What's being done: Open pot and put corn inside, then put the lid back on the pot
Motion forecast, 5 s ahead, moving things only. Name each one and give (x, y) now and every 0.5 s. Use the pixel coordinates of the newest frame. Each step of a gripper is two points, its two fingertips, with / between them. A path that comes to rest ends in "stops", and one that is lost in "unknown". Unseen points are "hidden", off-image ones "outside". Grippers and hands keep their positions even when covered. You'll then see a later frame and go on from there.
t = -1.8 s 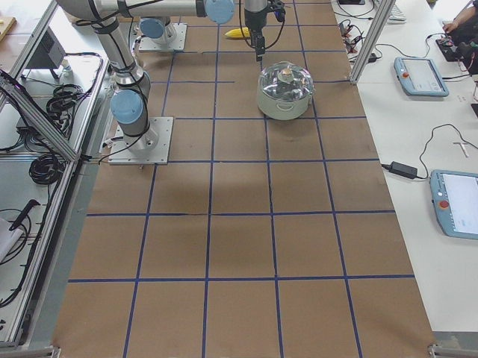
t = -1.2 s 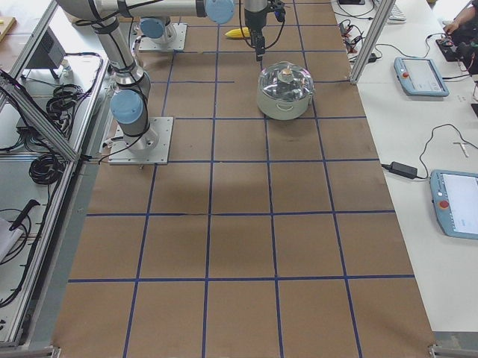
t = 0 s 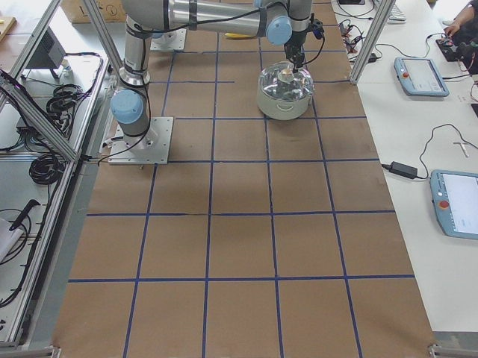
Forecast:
glass pot lid: (285, 81) (285, 81) (285, 80) (284, 78) (283, 75) (281, 72) (265, 67) (250, 63) (248, 64) stops
robot's left gripper: outside outside outside outside outside outside outside (252, 4)/(254, 12) (250, 20)/(252, 28) (247, 28)/(248, 36) (246, 31)/(247, 35)
robot's right gripper: (289, 60)/(295, 73) (288, 66)/(294, 78) (287, 66)/(293, 78) (286, 68)/(292, 79) (287, 71)/(291, 78) (283, 60)/(287, 67) (265, 45)/(269, 52) (252, 49)/(255, 57) (249, 50)/(252, 58) stops

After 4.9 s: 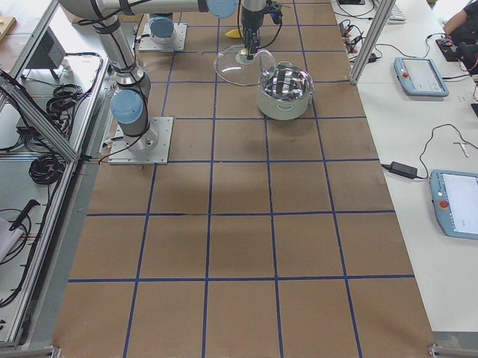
glass pot lid: (245, 66) (245, 66) (245, 66) (245, 66) (245, 66) (245, 66) (245, 66) (245, 66) (248, 63) (261, 65) (276, 68)
yellow corn cob: (241, 34) (251, 35) (260, 36) (270, 43) (280, 52) (284, 65) (286, 79) (287, 93) stops
robot's left gripper: (246, 31)/(247, 36) (252, 28)/(253, 31) (265, 34)/(266, 37) (276, 41)/(277, 43) (289, 49)/(290, 51) (292, 59)/(293, 61) (293, 61)/(294, 65) (293, 43)/(296, 54) (288, 12)/(289, 22) outside outside
robot's right gripper: (247, 52)/(250, 60) (247, 52)/(250, 60) (247, 52)/(250, 60) (247, 52)/(250, 60) (247, 52)/(250, 60) (247, 52)/(250, 60) (247, 52)/(250, 60) (247, 52)/(250, 60) (249, 50)/(252, 58) (264, 48)/(268, 56) (284, 51)/(288, 58)

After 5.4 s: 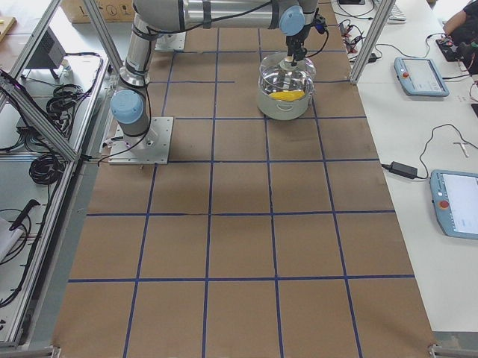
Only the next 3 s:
glass pot lid: (288, 71) (286, 76) (286, 79) stops
robot's right gripper: (289, 59)/(293, 66) (288, 66)/(292, 73) (287, 68)/(292, 75) (287, 68)/(292, 75) (287, 66)/(292, 75) (287, 60)/(293, 70) (274, 50)/(280, 60)

